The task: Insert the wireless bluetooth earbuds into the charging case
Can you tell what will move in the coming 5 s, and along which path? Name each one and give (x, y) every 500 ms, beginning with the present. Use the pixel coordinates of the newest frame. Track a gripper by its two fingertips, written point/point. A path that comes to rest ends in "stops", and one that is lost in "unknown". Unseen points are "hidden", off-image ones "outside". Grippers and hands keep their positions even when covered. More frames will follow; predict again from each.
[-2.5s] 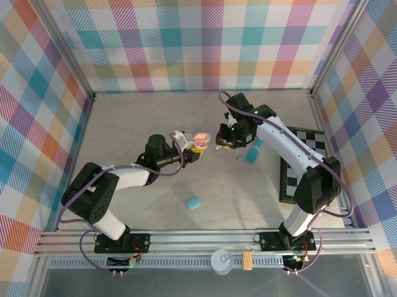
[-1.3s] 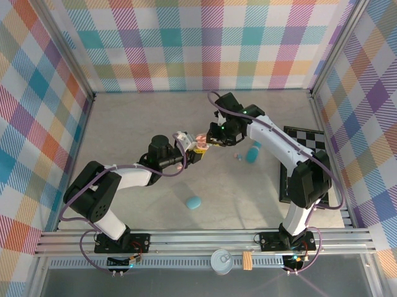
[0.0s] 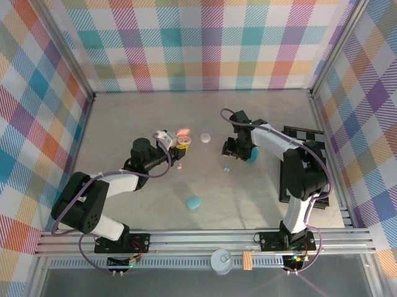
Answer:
pink earbud: hidden (236, 155) (234, 159) (231, 164) (231, 164) (231, 164) (231, 165) (229, 167) (228, 169) stops
robot's right gripper: (226, 155)/(237, 158) (227, 142)/(237, 145) (223, 152)/(234, 155) (223, 162)/(234, 165) (225, 163)/(235, 165) (223, 156)/(232, 159) (225, 161)/(231, 162) (226, 162)/(231, 164) (224, 166)/(228, 167) stops

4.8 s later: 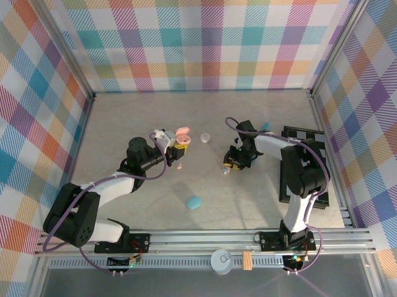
pink charging case: (183, 135) (183, 135) (183, 135) (183, 135) (184, 136) (184, 136) (184, 135) (184, 135) (185, 137) (189, 139) (194, 141)
pink earbud: (227, 170) (226, 172) (226, 171) (225, 172) (225, 172) (224, 172) (224, 173) (227, 172) (232, 168) (235, 166) (234, 165)
robot's left gripper: (181, 139)/(186, 144) (182, 138)/(186, 143) (182, 138)/(187, 144) (182, 139)/(187, 144) (183, 140)/(187, 145) (183, 139)/(187, 144) (183, 139)/(187, 144) (183, 139)/(187, 144) (184, 140)/(188, 145) (189, 145)/(193, 150) (194, 145)/(198, 151)
robot's right gripper: (226, 164)/(231, 167) (224, 167)/(230, 170) (225, 166)/(231, 169) (225, 167)/(230, 169) (224, 168)/(229, 170) (223, 167)/(227, 170) (223, 170)/(227, 172) (225, 170)/(228, 172) (232, 164)/(236, 165) stops

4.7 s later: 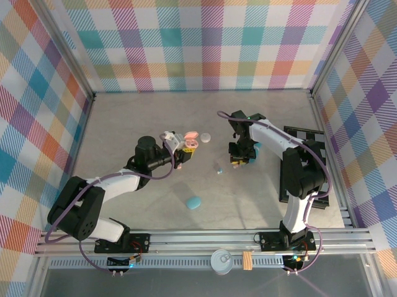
pink earbud: (235, 166) (233, 165) (231, 168) (230, 170) (226, 175) (222, 177) (221, 177) (221, 178) (219, 179) (217, 179) (216, 179)
robot's right gripper: (235, 163)/(238, 163) (232, 162)/(236, 163) (230, 165)/(234, 165) (228, 168)/(232, 168) (223, 173)/(229, 174) (220, 174)/(225, 175) (218, 172)/(223, 173) (218, 173)/(223, 175) (217, 175)/(222, 177) (214, 174)/(218, 176) (213, 176)/(216, 177)

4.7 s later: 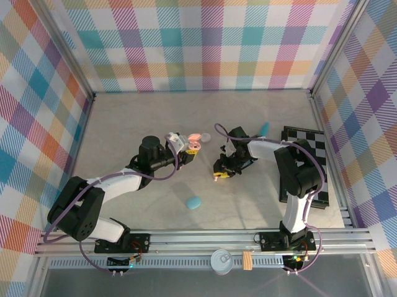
pink charging case: (194, 142) (194, 142) (194, 142) (194, 141) (195, 143) (197, 145) (198, 145) (198, 145) (198, 144) (193, 140) (185, 134)
pink earbud: (216, 179) (216, 179) (215, 180) (222, 174) (224, 162) (212, 151) (206, 148) (204, 148) (202, 147) (196, 144) (187, 137)
robot's left gripper: (192, 145)/(196, 151) (192, 145)/(196, 151) (192, 145)/(196, 150) (192, 144)/(196, 150) (193, 145)/(197, 151) (197, 149)/(200, 155) (199, 148)/(201, 155) (199, 148)/(201, 154) (199, 148)/(201, 154) (198, 145)/(201, 151) (183, 131)/(188, 136)
robot's right gripper: (214, 174)/(218, 176) (212, 176)/(216, 178) (213, 177)/(216, 178) (220, 168)/(223, 168) (226, 161)/(229, 161) (209, 147)/(211, 147) (205, 144)/(208, 144) (203, 144)/(206, 144) (201, 146)/(205, 145) (202, 148)/(210, 146) (210, 143)/(218, 144)

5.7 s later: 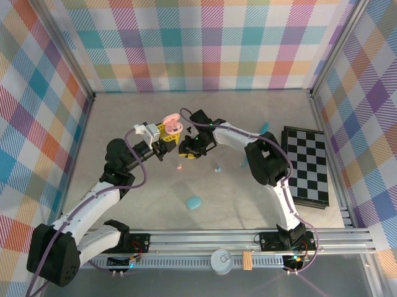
pink charging case: (172, 124) (173, 125) (173, 125) (173, 125) (173, 125) (174, 126) (171, 124) (166, 122) (160, 119) stops
pink earbud: (176, 129) (176, 129) (177, 130) (177, 130) (177, 130) (177, 131) (175, 129) (169, 126) (164, 124) stops
pink earbud: (179, 166) (178, 167) (178, 168) (178, 168) (180, 170) (206, 180) (224, 186) stops
robot's left gripper: (173, 127)/(178, 133) (173, 127)/(178, 134) (173, 127)/(178, 134) (173, 127)/(179, 134) (173, 127)/(179, 134) (174, 128)/(179, 134) (174, 128)/(179, 134) (172, 128)/(177, 134) (160, 123)/(166, 128) stops
robot's right gripper: (180, 155)/(186, 156) (178, 163)/(182, 165) (178, 164)/(182, 165) (177, 165)/(180, 166) (180, 167)/(181, 167) (208, 176)/(209, 176) (226, 182)/(229, 183) (217, 176)/(225, 173) (217, 183)/(222, 177) (219, 188)/(222, 183) (221, 188)/(223, 184)

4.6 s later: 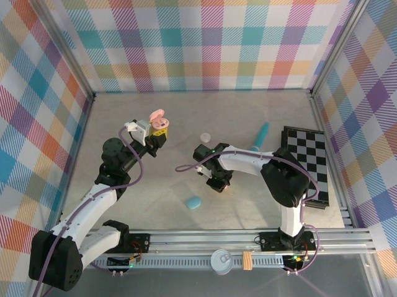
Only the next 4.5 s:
pink charging case: (159, 119) (159, 119) (170, 124) (182, 128) (198, 130) (202, 129) stops
pink earbud: (163, 124) (163, 124) (173, 128) (184, 132) (198, 135) hidden hidden hidden hidden hidden
pink earbud: (225, 187) (225, 187) hidden hidden (201, 132) (196, 131) stops
robot's left gripper: (159, 123)/(165, 128) (159, 123)/(165, 128) (162, 125)/(168, 130) (181, 131)/(186, 136) (198, 133)/(203, 139) (203, 131)/(207, 138) stops
robot's right gripper: (220, 188)/(223, 183) (221, 187)/(223, 185) (224, 181)/(225, 180) (218, 155)/(219, 154) (203, 132)/(204, 131) (198, 128)/(199, 127) (198, 128)/(199, 127) (198, 127)/(200, 127) (199, 129)/(201, 127) (200, 126)/(203, 125)

